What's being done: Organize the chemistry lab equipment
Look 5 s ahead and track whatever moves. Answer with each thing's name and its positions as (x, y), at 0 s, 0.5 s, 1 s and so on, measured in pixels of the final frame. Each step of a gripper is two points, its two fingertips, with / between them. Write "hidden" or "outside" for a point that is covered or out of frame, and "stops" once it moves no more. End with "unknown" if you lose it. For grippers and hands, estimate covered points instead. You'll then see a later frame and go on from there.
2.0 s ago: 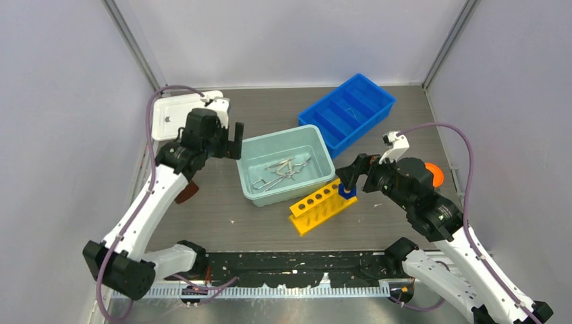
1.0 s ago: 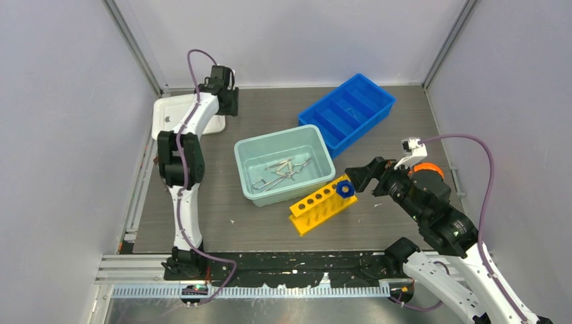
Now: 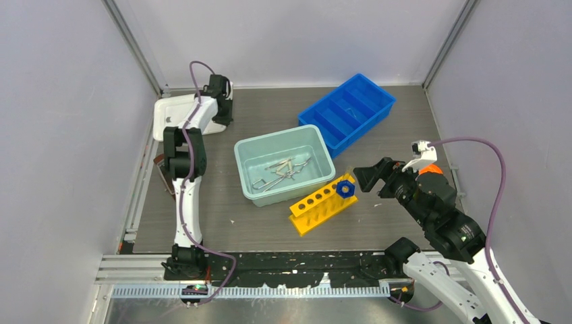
white plastic lid: (189, 115) (201, 111) (212, 107) (223, 109) (232, 124) (235, 130) (232, 133) hidden hidden (240, 119) (238, 92)
robot's left gripper: (227, 124)/(228, 124) (228, 123)/(229, 123) (230, 101)/(230, 101) (234, 95)/(234, 95) (243, 113)/(243, 113) (245, 120)/(245, 120) (246, 124)/(246, 124) (247, 126)/(247, 126) (246, 125)/(247, 125) (228, 105)/(246, 110) (199, 101)/(228, 108)
robot's right gripper: (355, 168)/(378, 170) (354, 166)/(376, 168) (346, 162)/(369, 162) (329, 149)/(353, 139) (290, 133)/(304, 107) (266, 140)/(268, 115) (259, 137)/(261, 112) (256, 140)/(255, 115) (252, 132)/(251, 128) (251, 128)/(251, 124) (259, 109)/(261, 106)

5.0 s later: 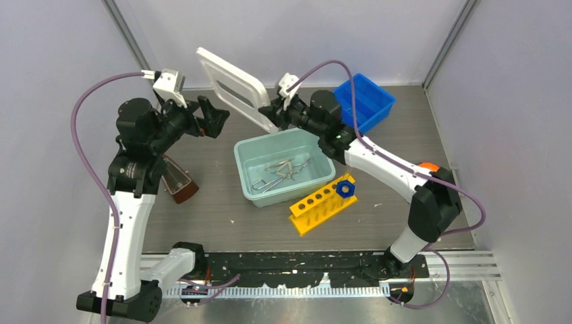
white plastic lid: (238, 89) (276, 89) (280, 123) (277, 139) (278, 153) (281, 157) (284, 159) stops
robot's left gripper: (199, 103)/(228, 110) (197, 121)/(225, 127) (202, 137)/(228, 140) (213, 156)/(234, 156) (223, 167)/(239, 166) (231, 169)/(244, 168) (237, 168)/(247, 167) (239, 168)/(249, 166) (240, 167)/(249, 165) (240, 167)/(249, 165) (235, 163)/(248, 161)
robot's right gripper: (261, 107)/(263, 105) (297, 104)/(299, 103) (312, 122)/(313, 122) (308, 131)/(308, 132) (306, 140)/(307, 141) (309, 140)/(312, 143) (314, 128)/(324, 136) (321, 128)/(335, 136) (324, 135)/(337, 142) (323, 146)/(334, 152) (324, 142)/(336, 148)

